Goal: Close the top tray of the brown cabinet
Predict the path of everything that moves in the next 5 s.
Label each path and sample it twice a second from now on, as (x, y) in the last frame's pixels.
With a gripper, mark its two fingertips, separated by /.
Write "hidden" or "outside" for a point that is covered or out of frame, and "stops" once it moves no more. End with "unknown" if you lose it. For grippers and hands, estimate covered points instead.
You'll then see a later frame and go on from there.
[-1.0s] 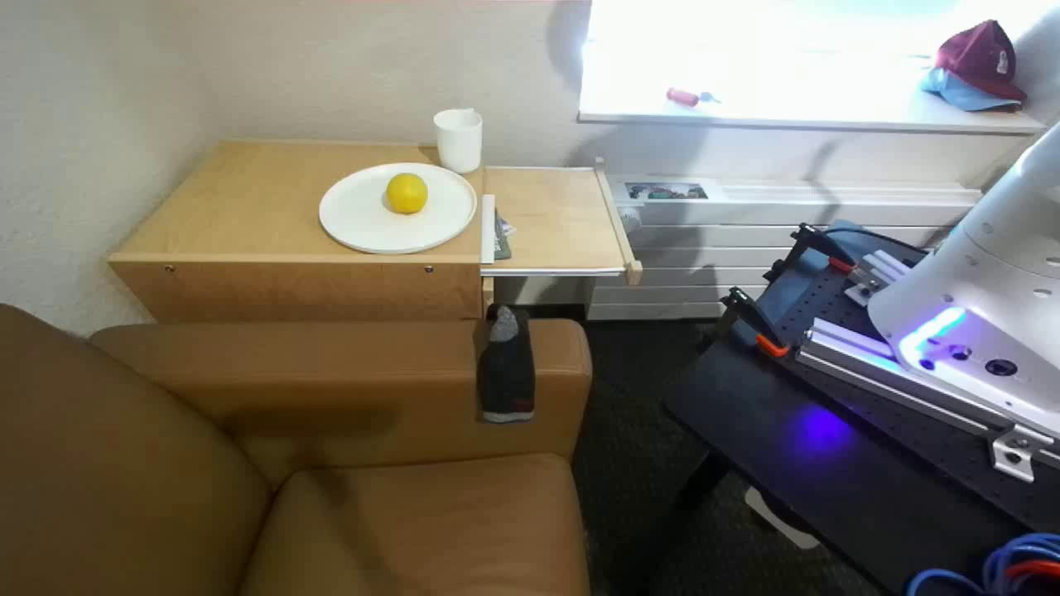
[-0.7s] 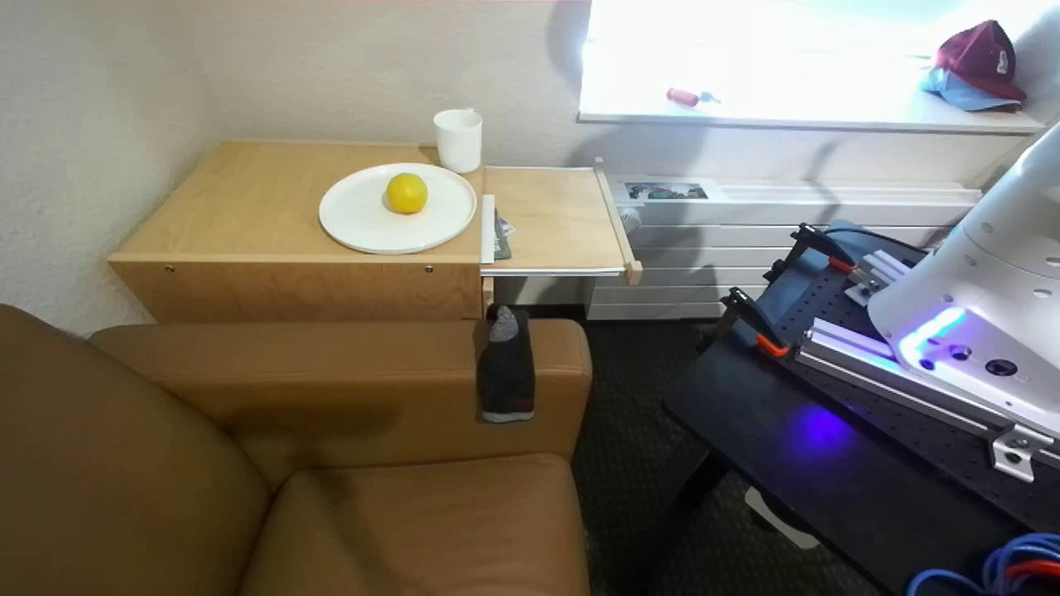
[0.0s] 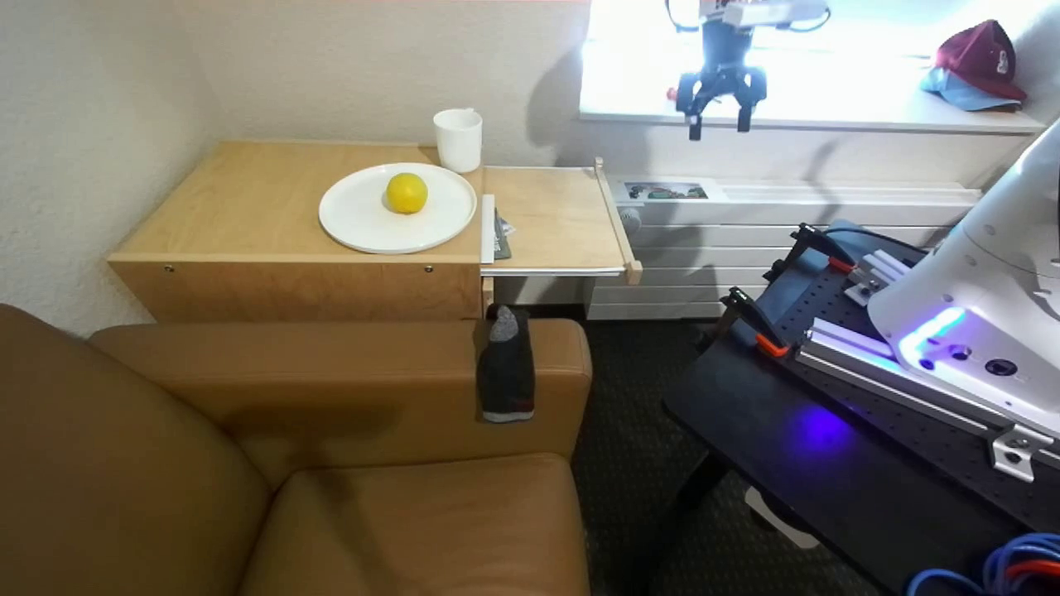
wooden top tray: (555, 220) (555, 220) (555, 220) (555, 220) (553, 220) (533, 220) (512, 220) (499, 220) stops
black robot gripper: (694, 139)/(744, 131) (649, 217)/(702, 216) (643, 222)/(696, 220) (635, 232)/(686, 232) (623, 230)/(672, 230) (601, 225)/(652, 225) (580, 219)/(631, 219) (558, 208)/(610, 207) (583, 211)/(635, 206) (601, 217)/(653, 211) (599, 219)/(650, 215)

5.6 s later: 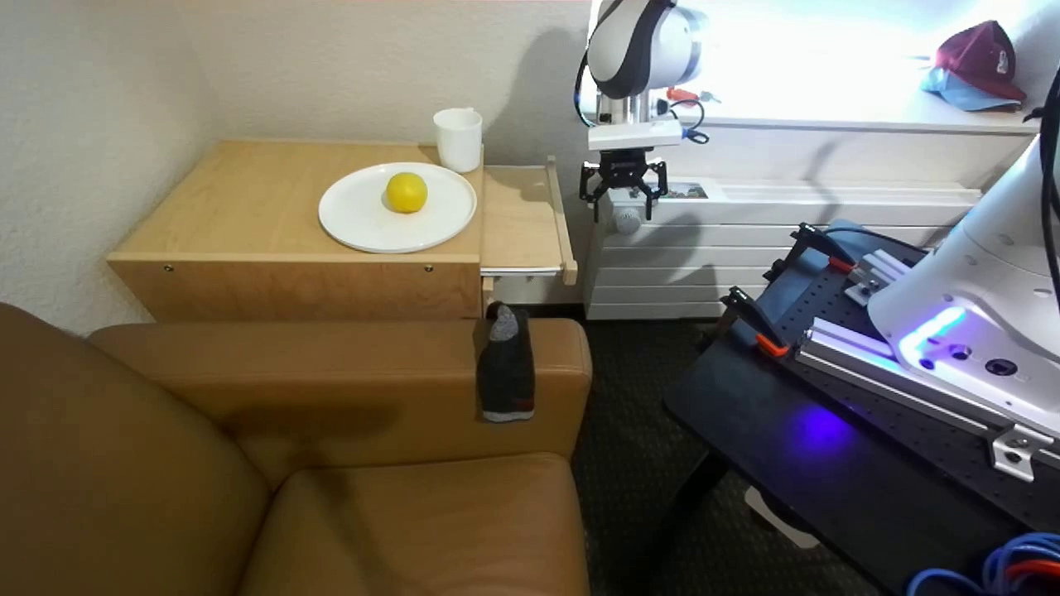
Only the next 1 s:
wooden top tray: (497, 220) (481, 220) (465, 220)
black robot gripper: (596, 222)/(648, 220) (569, 223)/(619, 224) (542, 223)/(591, 228)

